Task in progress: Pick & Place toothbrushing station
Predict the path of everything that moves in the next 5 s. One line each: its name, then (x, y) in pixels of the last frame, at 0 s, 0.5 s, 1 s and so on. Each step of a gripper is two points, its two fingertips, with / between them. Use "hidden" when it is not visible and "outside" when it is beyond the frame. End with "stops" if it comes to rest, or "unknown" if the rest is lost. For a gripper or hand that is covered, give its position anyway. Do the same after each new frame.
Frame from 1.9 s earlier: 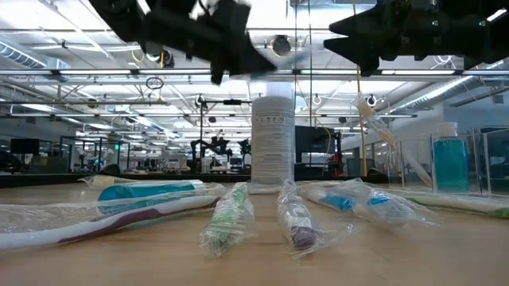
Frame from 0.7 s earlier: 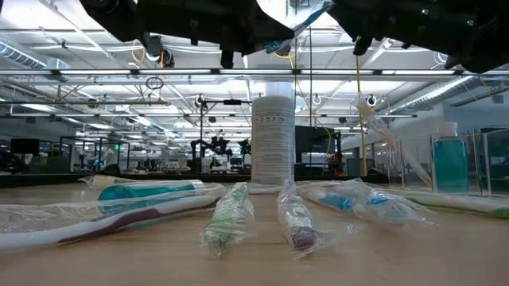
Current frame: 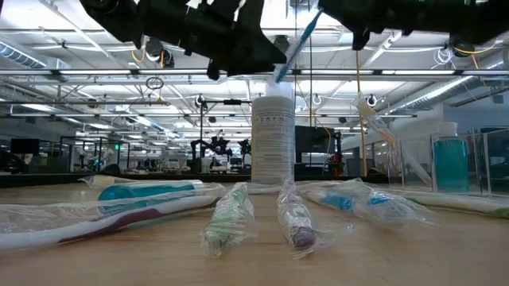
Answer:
wrapped blue toothbrush: (305, 34) (400, 10) (447, 55) (453, 93) (439, 109) (438, 114) (436, 118) (435, 121) (434, 123) stops
robot's left gripper: (275, 66)/(285, 58) (271, 81)/(282, 74) (273, 80)/(283, 72) (273, 79)/(284, 71) (273, 79)/(284, 71) (273, 79)/(284, 71) (273, 79)/(284, 71) (266, 100)/(275, 96) (183, 120)/(185, 123) (126, 162)/(126, 166) (116, 185)/(114, 189)
robot's right gripper: (320, 1)/(320, 2) outside (430, 5)/(428, 7) (436, 56)/(434, 58) (421, 40)/(411, 48) outside outside/(293, 4) (289, 7)/(291, 13) stops

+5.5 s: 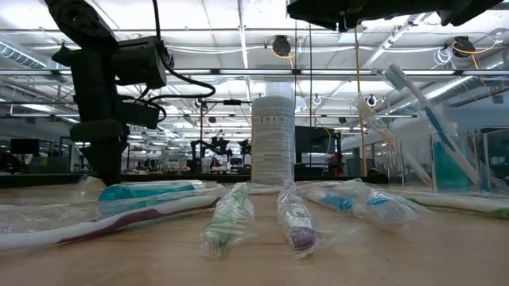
wrapped orange toothbrush: (145, 185) (160, 176) (175, 168) (202, 132) (229, 96) (256, 60) (259, 61) (263, 62) (267, 57) (274, 43) (287, 38)
robot's left gripper: (113, 189)/(111, 192) (128, 188)/(127, 188) (148, 171)/(148, 172) (169, 149)/(169, 149) (210, 113)/(210, 113) (237, 76)/(237, 74) (240, 78)/(241, 77) (243, 69)/(243, 67) (242, 66)/(242, 65) (241, 76)/(244, 60) (247, 76)/(251, 61)
robot's right gripper: (289, 8)/(291, 12) (289, 8)/(291, 12) (289, 8)/(291, 12) (289, 8)/(291, 12) (289, 8)/(291, 11) outside (276, 24)/(268, 18) (245, 77)/(243, 57) (241, 71)/(240, 65) (242, 76)/(241, 75) outside

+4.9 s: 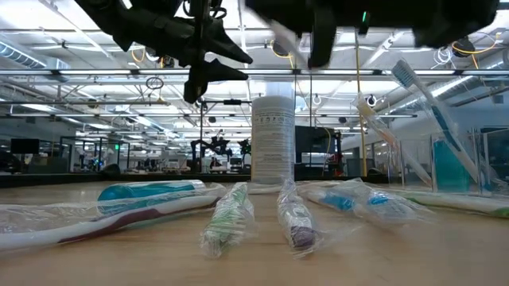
wrapped orange toothbrush: (279, 32) (319, 64) (359, 96) (376, 107) (391, 94) (396, 115) (394, 128) (392, 134) stops
robot's left gripper: (248, 75)/(251, 60) (246, 78)/(249, 63) (247, 77)/(250, 63) (244, 79)/(247, 65) (247, 74)/(249, 59) (247, 74)/(249, 60) (247, 74)/(249, 60) (245, 78)/(247, 65) (238, 91)/(237, 83) (237, 92)/(233, 88) (236, 93)/(233, 88)
robot's right gripper: (249, 2)/(249, 2) outside (366, 66)/(366, 66) (364, 81)/(364, 81) (380, 64)/(380, 64) (381, 86)/(381, 86) (373, 105)/(378, 107) (370, 102)/(379, 105) (370, 102)/(379, 104) (366, 84)/(374, 84) (351, 80)/(357, 82)

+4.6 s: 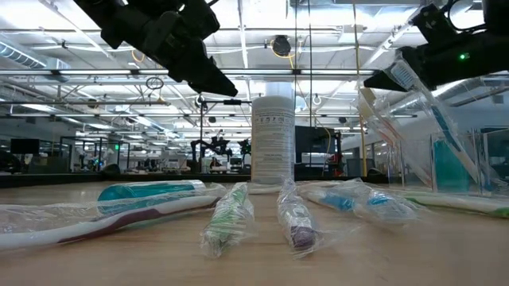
wrapped orange and white toothbrush: (304, 188) (304, 188) (304, 188) (304, 188) (304, 188) (304, 188) (304, 188) (305, 184) (308, 135) (324, 9) (307, 48)
robot's left gripper: (236, 92)/(233, 88) (236, 93)/(233, 88) (236, 93)/(232, 89) (201, 129)/(199, 122) (148, 151)/(143, 145) (155, 150)/(154, 145) (176, 139)/(173, 133) (180, 136)/(178, 130) (180, 136)/(178, 130) (184, 133)/(182, 126) (253, 56)/(256, 40)
robot's right gripper: (365, 83)/(373, 83) (351, 81)/(356, 83) (344, 70)/(347, 74) (327, 23)/(324, 34) (244, 18)/(245, 29) (288, 112)/(287, 113) (328, 176)/(325, 175) (340, 201)/(336, 197) (313, 142)/(313, 142) (331, 3)/(331, 2) (325, 48)/(324, 47)

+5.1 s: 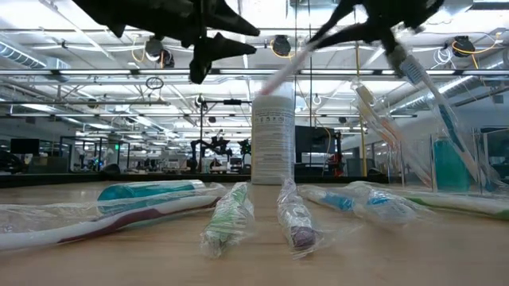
wrapped orange and white toothbrush: (303, 56) (281, 67) (278, 75) (277, 72) (273, 50) (271, 39) (269, 36) (270, 41) (269, 52) (275, 50) (305, 43)
robot's left gripper: (255, 49)/(258, 33) (270, 77)/(274, 62) (281, 79)/(284, 67) (280, 76)/(281, 71) (272, 61)/(273, 58) (274, 47)/(275, 46) (267, 40)/(268, 38) (271, 48)/(272, 46) (269, 61)/(270, 59) (269, 60)/(271, 57) (251, 60)/(253, 45)
robot's right gripper: (310, 47)/(309, 46) (291, 57)/(291, 55) (291, 61)/(289, 59) (292, 64)/(288, 55) (294, 45)/(296, 38) (278, 34)/(283, 38) (280, 3)/(283, 15) (269, 24)/(273, 36) (267, 30)/(268, 33) (267, 34)/(267, 35) (298, 23)/(298, 24)

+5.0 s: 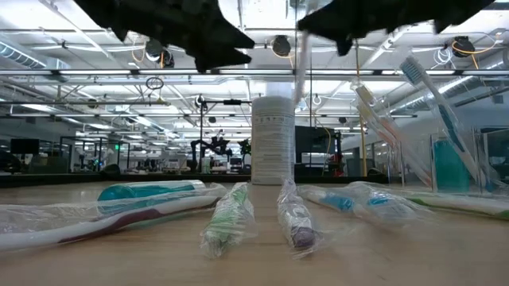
wrapped orange and white toothbrush: (305, 43) (427, 11) (457, 102) (454, 113) (451, 125) (449, 130) stops
robot's left gripper: (251, 60)/(253, 45) (235, 66)/(238, 54) (237, 77)/(240, 65) (238, 76)/(237, 60) (241, 73)/(241, 56) (227, 103)/(226, 82) (163, 176)/(170, 156) (23, 156)/(24, 151) outside outside outside
robot's right gripper: (298, 23)/(298, 24) outside (422, 71)/(420, 73) (426, 78)/(416, 85) outside/(381, 6) outside outside outside outside stops

